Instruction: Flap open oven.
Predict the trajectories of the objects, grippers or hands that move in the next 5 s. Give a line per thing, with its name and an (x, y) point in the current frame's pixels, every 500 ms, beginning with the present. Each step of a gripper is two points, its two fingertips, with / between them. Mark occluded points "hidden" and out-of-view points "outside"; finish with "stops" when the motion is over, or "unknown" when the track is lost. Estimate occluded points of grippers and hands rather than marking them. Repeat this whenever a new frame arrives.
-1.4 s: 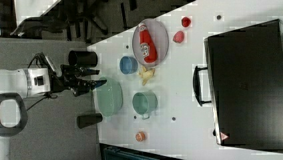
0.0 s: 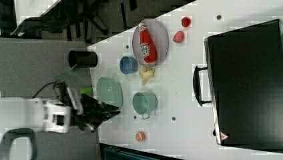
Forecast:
oven door with black handle: (209, 88) (209, 88) (209, 88) (209, 88) (209, 88) (205, 86) (202, 85) (199, 84) stops
robot gripper: (118, 108)/(120, 112) (149, 104)/(153, 108) (172, 100)/(176, 102) (188, 95)/(191, 95) (203, 90)/(207, 88) (197, 88)/(201, 87) (191, 87)/(195, 86) (186, 86)/(190, 86) (186, 87)/(189, 87) (167, 80)/(170, 80) (145, 84)/(148, 85)

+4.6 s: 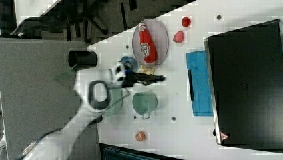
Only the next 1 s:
robot gripper: (162, 79)/(165, 78) (138, 86)/(141, 88) (116, 92)/(119, 96)

